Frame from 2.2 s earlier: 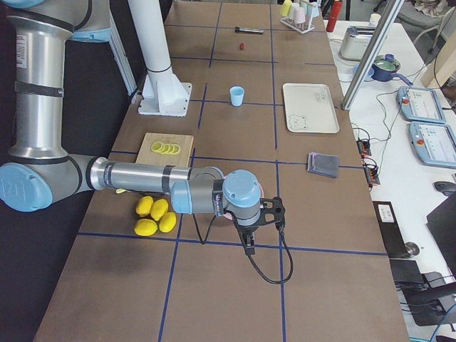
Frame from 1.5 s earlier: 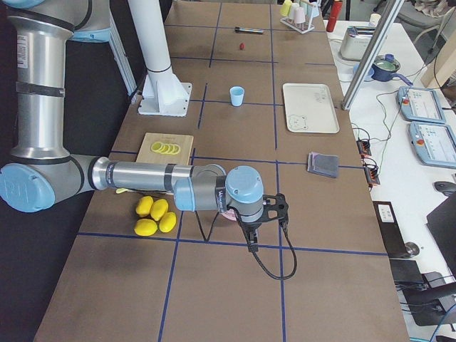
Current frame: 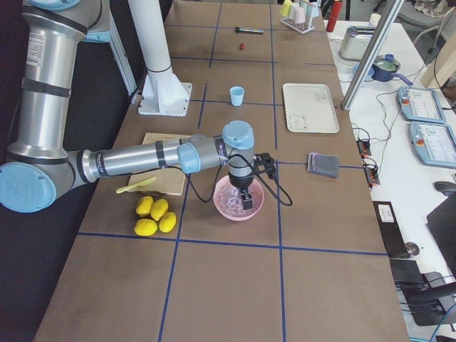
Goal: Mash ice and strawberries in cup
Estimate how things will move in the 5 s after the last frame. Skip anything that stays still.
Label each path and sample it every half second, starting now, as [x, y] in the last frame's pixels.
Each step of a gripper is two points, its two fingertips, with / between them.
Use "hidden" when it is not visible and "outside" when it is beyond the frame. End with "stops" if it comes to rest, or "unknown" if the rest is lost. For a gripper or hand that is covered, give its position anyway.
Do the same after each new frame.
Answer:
clear ice cube: [237, 206] [237, 206] [237, 206] [237, 206] [237, 206] [237, 206] [237, 206] [237, 206] [237, 205] [233, 202] [230, 198]
robot's right gripper: [240, 188]/[246, 208] [234, 189]/[242, 205] [230, 193]/[237, 207] [227, 194]/[234, 206] [229, 194]/[235, 204] [228, 196]/[234, 206] [226, 197]/[232, 207] [226, 198]/[231, 207] [226, 199]/[231, 207] [227, 200]/[230, 204] [221, 196]/[223, 200]

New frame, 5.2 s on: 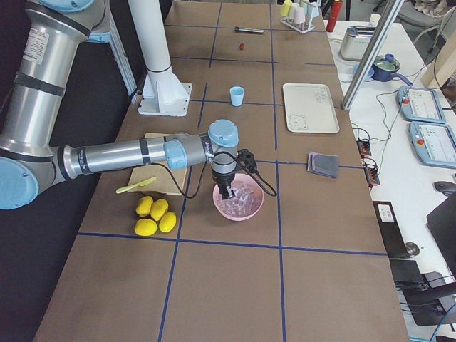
clear ice cube: [229, 197] [248, 169] [267, 140] [254, 119] [241, 97] [235, 87] [236, 87] [237, 87] hidden hidden hidden
robot's right gripper: [222, 194]/[224, 199] [241, 177]/[243, 181] [260, 138]/[263, 142] [249, 105]/[250, 108] [235, 90]/[235, 93] [234, 84]/[235, 87] [235, 84]/[236, 86] [234, 86]/[235, 89] [234, 84]/[235, 90] [236, 77]/[238, 88] [246, 75]/[246, 87]

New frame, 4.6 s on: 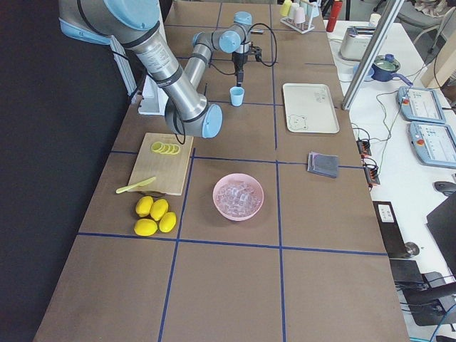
robot's right gripper: [238, 75]/[240, 86] [247, 79]/[247, 91] [245, 104]/[246, 118] [241, 139]/[239, 156] [242, 168]/[237, 186] [241, 176]/[235, 193] [237, 177]/[233, 194] [236, 182]/[232, 197] [235, 186]/[231, 198] stops

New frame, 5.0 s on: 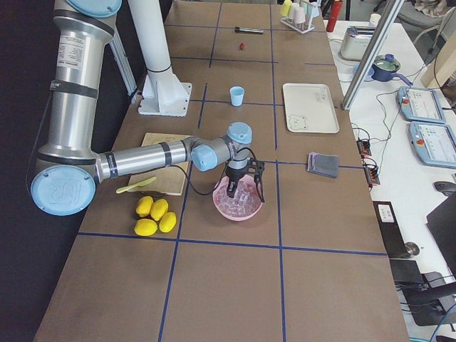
clear ice cube: [231, 197] [234, 186] [237, 175] [243, 149] [247, 117] [244, 101] [240, 85] [237, 86] [234, 88] hidden hidden
robot's right gripper: [234, 188]/[231, 197] [234, 189]/[232, 196] [236, 182]/[235, 186] [246, 151]/[245, 155] [247, 109]/[246, 112] [243, 89]/[242, 91] [238, 82]/[238, 84] [236, 85]/[235, 87] [235, 87]/[235, 90] [237, 82]/[235, 91] [246, 73]/[244, 84]

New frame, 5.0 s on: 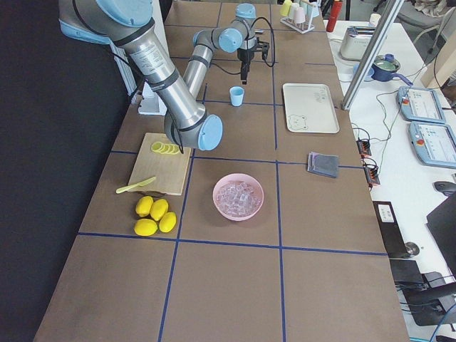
robot's right gripper: [247, 72]/[244, 84] [252, 88]/[250, 101] [254, 111]/[253, 125] [253, 144]/[251, 161] [250, 172]/[247, 191] [248, 184]/[244, 202] [247, 188]/[245, 200] [246, 190]/[244, 202] stops

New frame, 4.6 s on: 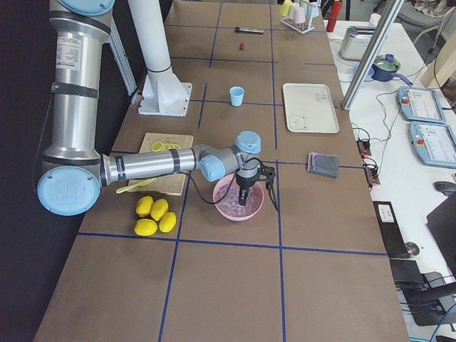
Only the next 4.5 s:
clear ice cube: [242, 204] [243, 200] [244, 196] [244, 193] [244, 165] [243, 135] [243, 105] [237, 89] stops
robot's right gripper: [245, 193]/[243, 205] [244, 193]/[242, 204] [244, 194]/[242, 203] [245, 191]/[244, 196] [250, 167]/[249, 172] [254, 130]/[255, 134] [243, 100]/[243, 103] [237, 85]/[237, 88] stops

